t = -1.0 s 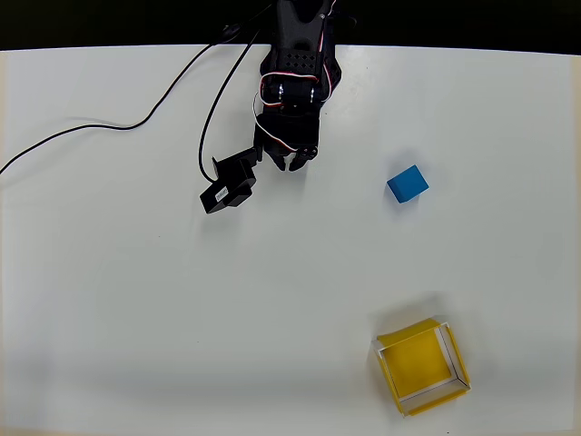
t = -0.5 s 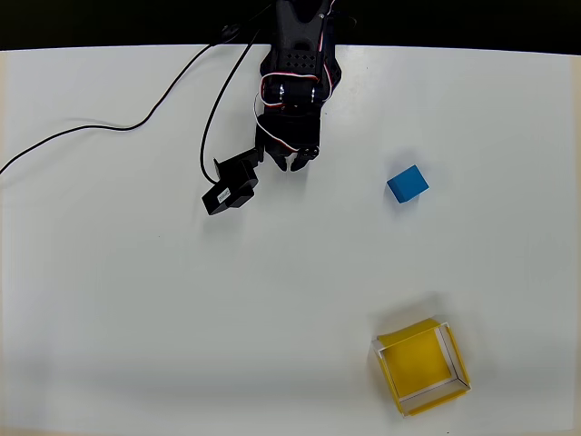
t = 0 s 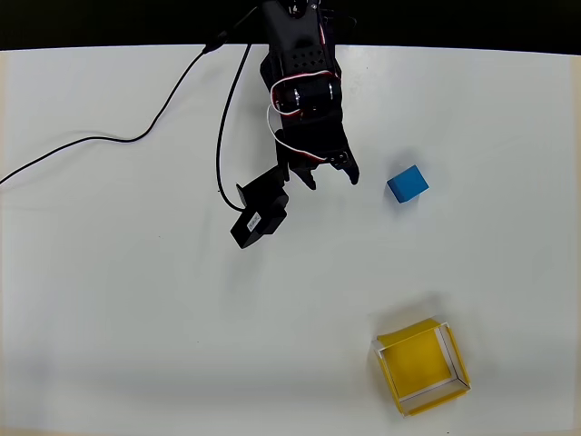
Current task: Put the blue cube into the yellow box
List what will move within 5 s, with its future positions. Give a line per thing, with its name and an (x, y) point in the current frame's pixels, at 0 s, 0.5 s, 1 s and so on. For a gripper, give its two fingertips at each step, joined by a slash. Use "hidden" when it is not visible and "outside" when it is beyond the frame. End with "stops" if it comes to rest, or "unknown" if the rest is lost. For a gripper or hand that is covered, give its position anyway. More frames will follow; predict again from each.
blue cube: (408, 184) (408, 184) (408, 184) hidden hidden hidden hidden (400, 249) (410, 336) (397, 380) (430, 377)
gripper: (317, 191)/(350, 187) (380, 196)/(428, 181) (381, 200)/(430, 178) (396, 196)/(442, 172) (391, 195)/(437, 173) (394, 196)/(424, 183) (394, 197)/(415, 186) (389, 265)/(412, 251) (400, 352)/(424, 338) (386, 395)/(410, 384) (423, 394)/(446, 381)

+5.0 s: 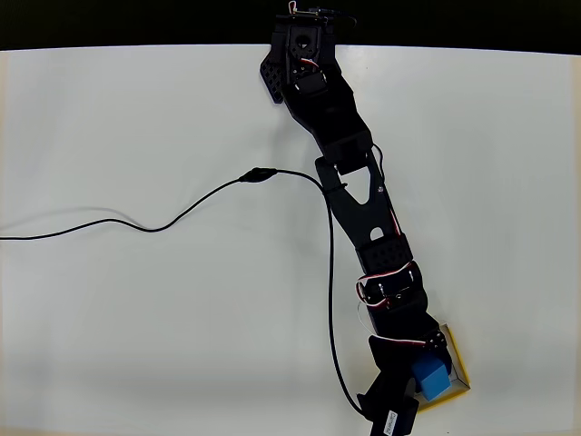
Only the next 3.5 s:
gripper: (423, 394)/(446, 381) (417, 382)/(439, 370) (420, 387)/(456, 369) (399, 374)/(420, 363) (279, 326)/(281, 326) (279, 232)/(280, 232) (283, 174)/(283, 174) (284, 168)/(284, 168)

